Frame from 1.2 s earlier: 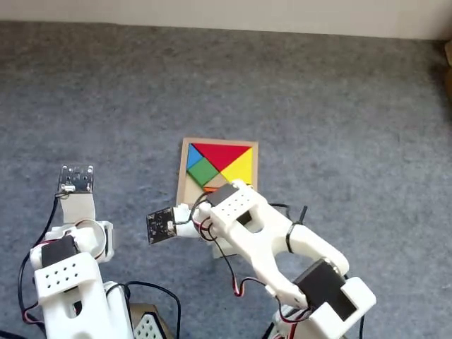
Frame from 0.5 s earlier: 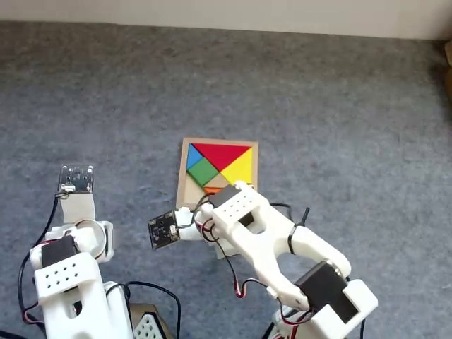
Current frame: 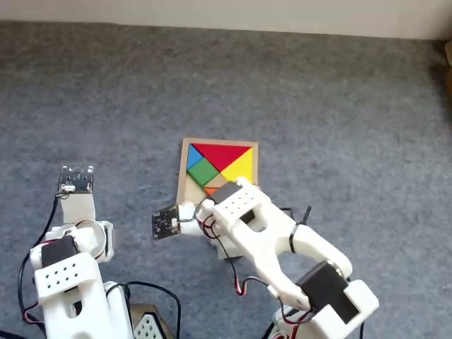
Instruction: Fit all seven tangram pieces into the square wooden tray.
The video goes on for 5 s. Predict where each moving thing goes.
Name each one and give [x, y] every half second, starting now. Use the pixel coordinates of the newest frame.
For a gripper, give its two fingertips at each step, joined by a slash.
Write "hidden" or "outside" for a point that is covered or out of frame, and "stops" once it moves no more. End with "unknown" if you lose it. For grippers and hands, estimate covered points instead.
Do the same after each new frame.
left gripper: [97, 244]/[89, 244] [97, 244]/[89, 244] [97, 244]/[89, 244] [97, 244]/[89, 244] [97, 244]/[89, 244] [97, 244]/[89, 244] [97, 244]/[89, 244] [98, 244]/[90, 244] [106, 241]/[98, 241] [117, 238]/[108, 238] [127, 234]/[119, 234]
right gripper: [223, 221]/[221, 210] [210, 209]/[213, 199] [198, 197]/[206, 189] [194, 194]/[204, 187] [194, 194]/[204, 187] [197, 195]/[207, 188] [199, 198]/[210, 190] [205, 188]/[217, 178] [230, 195]/[242, 188] [260, 208]/[270, 204] [290, 220]/[299, 220]

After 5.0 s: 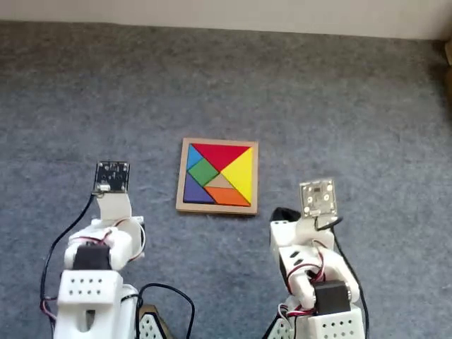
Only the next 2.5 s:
left gripper: [127, 234]/[119, 234] [135, 233]/[127, 232] [141, 232]/[133, 232] [142, 238]/[134, 237] [143, 245]/[135, 244] [143, 245]/[135, 244]
right gripper: [290, 220]/[299, 220] [290, 229]/[299, 228] [290, 235]/[299, 234] stops

